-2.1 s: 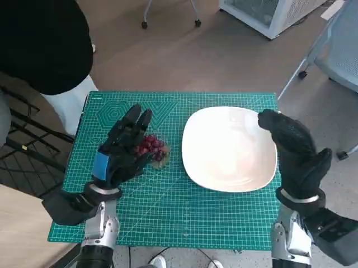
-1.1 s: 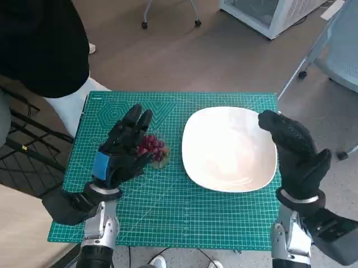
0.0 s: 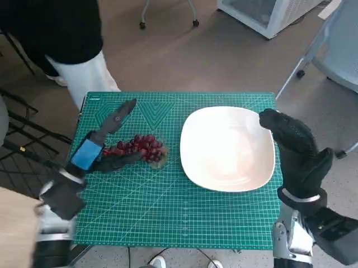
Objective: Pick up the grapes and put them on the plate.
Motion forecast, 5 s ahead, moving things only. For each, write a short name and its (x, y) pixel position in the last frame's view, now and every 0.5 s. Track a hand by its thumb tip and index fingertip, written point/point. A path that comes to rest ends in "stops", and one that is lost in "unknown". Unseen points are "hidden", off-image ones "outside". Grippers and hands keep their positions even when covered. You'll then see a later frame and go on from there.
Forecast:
left robot hand: (140, 155)/(135, 100) (138, 159)/(143, 107) (136, 162)/(151, 114) (142, 160)/(156, 118) (148, 158)/(159, 121) (150, 160)/(158, 128) (150, 160)/(157, 129) (149, 159)/(158, 129) (147, 157)/(159, 128) (146, 155)/(160, 135) (145, 155)/(160, 137)

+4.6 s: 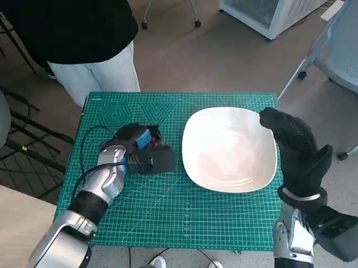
bunch of red grapes: (140, 149) (140, 148) (139, 147) (137, 138) (136, 127) (140, 126) (167, 128) (205, 124) (225, 129) (233, 133) (231, 136)
left robot hand: (145, 155)/(160, 136) (145, 155)/(160, 137) (145, 154)/(159, 137) (144, 147)/(159, 128) (145, 139)/(161, 116) (149, 138)/(165, 114) (176, 139)/(194, 117) (212, 134)/(233, 114) (231, 138)/(254, 119) (237, 141)/(260, 122) (237, 145)/(257, 123)
right robot hand: (329, 147)/(262, 114) (330, 146)/(262, 113) (329, 145)/(262, 113) (328, 145)/(261, 112) (327, 144)/(260, 112) (327, 144)/(260, 112) (329, 146)/(261, 112) (335, 150)/(264, 115) (343, 152)/(269, 116) stops

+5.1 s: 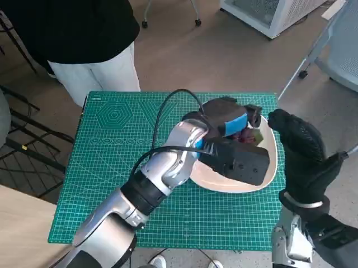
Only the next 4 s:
bunch of red grapes: (231, 136) (230, 144) (229, 152) (228, 159) stops
left robot hand: (237, 145)/(257, 123) (233, 143)/(250, 109) (229, 141)/(244, 95) (218, 139)/(227, 82) (181, 138)/(178, 83) (153, 142)/(150, 94) (145, 143)/(144, 97) (145, 146)/(147, 100) (145, 149)/(148, 102)
right robot hand: (345, 154)/(270, 117) (344, 153)/(269, 117) (343, 153)/(269, 117) (340, 153)/(267, 117) (332, 153)/(264, 117) (327, 150)/(261, 116) (324, 148)/(258, 115) stops

